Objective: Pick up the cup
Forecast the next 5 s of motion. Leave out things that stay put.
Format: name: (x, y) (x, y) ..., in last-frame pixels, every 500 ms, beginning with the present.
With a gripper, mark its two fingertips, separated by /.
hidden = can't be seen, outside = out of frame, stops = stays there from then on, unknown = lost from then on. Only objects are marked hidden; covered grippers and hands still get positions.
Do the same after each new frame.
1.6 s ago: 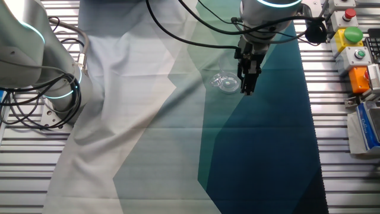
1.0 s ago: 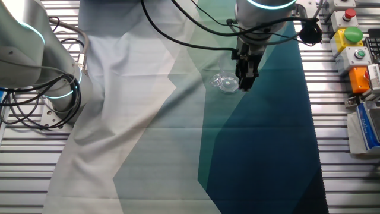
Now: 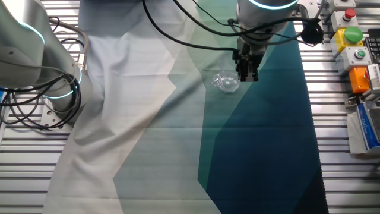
gripper: (242, 77)/(242, 77) (242, 77)/(242, 77) (242, 77)/(242, 77) (242, 77)/(242, 77) (242, 77)/(242, 77) (242, 73)/(242, 73) (245, 68)/(245, 68) (245, 68)/(245, 68) (243, 69)/(243, 69) (240, 77)/(240, 77) (235, 81)/(235, 81)

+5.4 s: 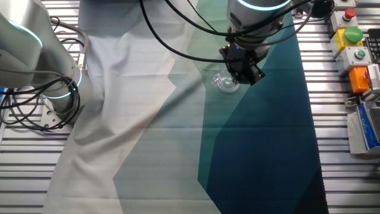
gripper: (236, 81)/(236, 81) (235, 81)/(235, 81) (235, 81)/(235, 81) (234, 78)/(234, 78) (220, 70)/(227, 77) (208, 68)/(221, 82) (209, 67)/(221, 81) (213, 66)/(223, 80) (215, 67)/(225, 81) stops

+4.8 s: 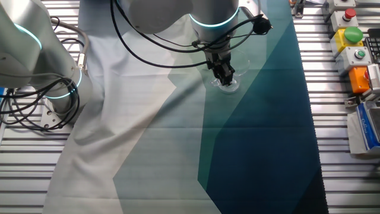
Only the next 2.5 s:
clear plastic cup: (230, 73) (232, 72) (233, 69) (235, 64) stops
gripper: (215, 68)/(224, 82) (216, 71)/(222, 80) (219, 74)/(221, 78) (221, 69)/(224, 73) stops

